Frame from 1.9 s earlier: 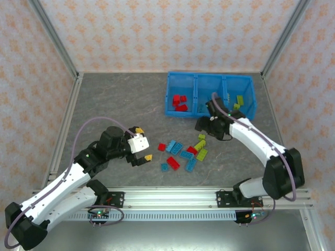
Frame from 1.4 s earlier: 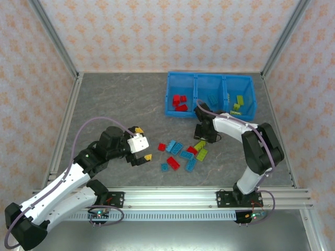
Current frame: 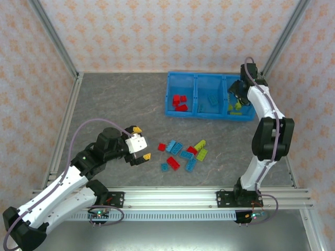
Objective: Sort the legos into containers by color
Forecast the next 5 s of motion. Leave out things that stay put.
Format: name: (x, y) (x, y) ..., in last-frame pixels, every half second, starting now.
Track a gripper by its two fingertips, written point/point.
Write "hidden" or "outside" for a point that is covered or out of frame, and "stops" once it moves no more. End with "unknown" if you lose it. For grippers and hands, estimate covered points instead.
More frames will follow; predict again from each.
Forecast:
long green brick: (200, 145) (200, 145) (200, 145) (200, 145) (202, 141) (223, 111) (238, 90) hidden (233, 94) stops
robot's left gripper: (142, 132)/(150, 153) (143, 133)/(150, 154) (144, 134)/(151, 154) (144, 134)/(151, 154) (143, 133)/(150, 154) (143, 133)/(150, 153) (140, 131)/(149, 151) (140, 129)/(151, 147) (148, 137)/(161, 139) (157, 144)/(167, 144) (155, 147)/(161, 147)
robot's right gripper: (233, 91)/(243, 98) (212, 115)/(223, 123) (198, 143)/(210, 148) (196, 143)/(203, 145) (200, 143)/(204, 145) (238, 98)/(241, 101) (235, 86)/(242, 93) (196, 110)/(209, 116) (189, 121)/(204, 125) (189, 124)/(204, 128) (189, 124)/(204, 128)

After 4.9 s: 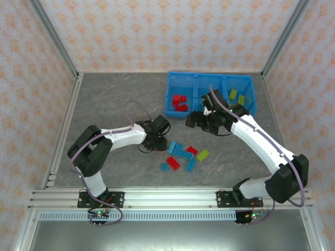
small red brick: (161, 147) hidden hidden hidden (182, 90) stops
medium red brick: (192, 151) (192, 151) (192, 151) (192, 151) hidden hidden hidden hidden (190, 142) stops
long blue brick: (187, 155) (187, 155) (187, 155) (187, 155) (187, 155) (186, 155) (184, 156) (189, 139) (208, 102) (206, 90) (204, 92)
robot's left gripper: (156, 147)/(163, 147) (162, 124)/(167, 124) (182, 84)/(187, 85) (180, 82)/(188, 84) (147, 103)/(159, 113) (141, 124)/(150, 136) (143, 123)/(152, 135) (142, 122)/(152, 135) (141, 121)/(151, 134) (141, 121)/(151, 134) (148, 127)/(157, 141)
robot's right gripper: (189, 124)/(204, 128) (185, 122)/(199, 127) (192, 116)/(207, 122) (199, 125)/(215, 130) (185, 151)/(199, 155) (185, 152)/(194, 156) (185, 152)/(190, 154) (192, 133)/(195, 134) (215, 85)/(218, 86) (209, 84)/(218, 88) (204, 131)/(215, 137)

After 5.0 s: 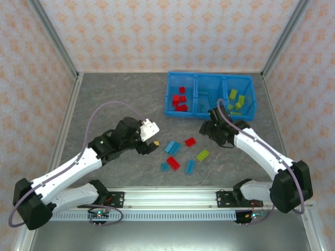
long green brick: (203, 155) (203, 155) (203, 155) (203, 155) (203, 155) (203, 155) (206, 147) (211, 137) (216, 127) (233, 101) (237, 100)
medium red brick: (190, 142) (190, 142) (190, 142) (189, 133) (187, 118) (185, 102) (185, 99) stops
robot's left gripper: (148, 127)/(157, 141) (185, 125)/(196, 132) (190, 139)/(195, 143) (190, 137)/(194, 140) (184, 86)/(188, 89) (180, 86)/(188, 89) (165, 99)/(175, 107) (148, 131)/(155, 151) (148, 138)/(151, 159) (146, 138)/(149, 159) (145, 137)/(149, 158)
robot's right gripper: (204, 130)/(215, 136) (211, 132)/(222, 140) (214, 135)/(226, 143) (214, 135)/(226, 143) (214, 135)/(226, 143) (214, 135)/(226, 143) (203, 143)/(216, 150) (203, 153)/(210, 157) (209, 134)/(213, 136) (241, 93)/(245, 96) (236, 87)/(245, 94)

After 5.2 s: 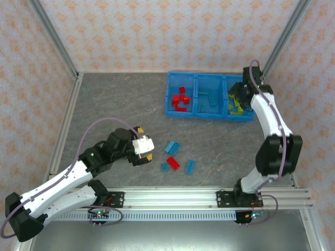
long blue brick: (170, 146) (170, 146) (170, 146) (168, 148) (170, 138) (186, 121) (206, 102) (204, 97) stops
long blue brick: (175, 149) (175, 149) (175, 149) (176, 149) (176, 149) (176, 149) (176, 149) (176, 149) (176, 149) (178, 145) (184, 133)
robot's left gripper: (143, 133)/(150, 153) (157, 119)/(171, 125) (167, 139)/(176, 141) (168, 142)/(173, 144) (167, 136)/(171, 137) (201, 87)/(205, 88) (204, 87)/(211, 90) (176, 94)/(183, 97) (131, 128)/(145, 145) (130, 136)/(141, 155) (132, 138)/(142, 158)
robot's right gripper: (233, 92)/(243, 100) (194, 117)/(211, 124) (194, 123)/(211, 130) (194, 124)/(211, 131) (195, 124)/(212, 132) (211, 115)/(228, 126) (214, 119)/(230, 129) (203, 125)/(219, 134) (175, 144)/(190, 148) (175, 150)/(179, 151) (199, 103)/(202, 104)

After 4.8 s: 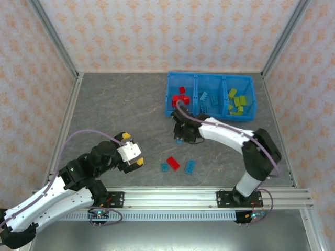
long blue brick: (180, 138) (190, 125) (200, 113) (210, 100) stops
long blue brick: (190, 167) (190, 167) (190, 167) (190, 167) (192, 167) (195, 159) (203, 115) (204, 92) hidden (206, 95) (206, 95)
robot's left gripper: (131, 137)/(142, 157) (132, 139)/(142, 159) (131, 139)/(142, 159) (135, 143)/(143, 164) (135, 145)/(143, 165) (135, 145)/(143, 166) (135, 145)/(142, 166) (134, 144)/(141, 165) (135, 145)/(142, 166) (138, 146)/(144, 167) (139, 146)/(144, 167)
robot's right gripper: (179, 136)/(182, 137) (215, 82)/(218, 84) (207, 88)/(215, 92) (192, 121)/(207, 125) (185, 161)/(200, 164) (192, 160)/(199, 162) (208, 103)/(213, 105) (205, 85)/(215, 89) (199, 101)/(212, 105) (175, 162)/(186, 157) (174, 167)/(178, 165)

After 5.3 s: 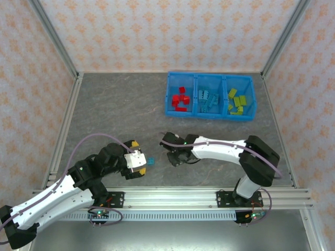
small blue brick: (150, 161) (150, 161) (150, 161) (150, 161) (150, 161) (151, 162) hidden hidden hidden hidden (207, 107)
robot's left gripper: (139, 146)/(145, 167) (135, 141)/(144, 160) (131, 138)/(143, 156) (122, 126)/(141, 135) (141, 151)/(157, 151) (146, 160)/(155, 158) (151, 157)/(156, 157) (199, 109)/(204, 109) (200, 94)/(206, 96) (183, 90)/(193, 93) (122, 112)/(137, 114)
robot's right gripper: (175, 159)/(179, 158) (181, 96)/(185, 97) (174, 92)/(180, 92) (174, 86)/(184, 88) (194, 104)/(209, 106) (192, 108)/(207, 110) (184, 126)/(198, 126) (212, 109)/(229, 113) (218, 114)/(235, 119) (221, 114)/(240, 122) (238, 116)/(256, 127)

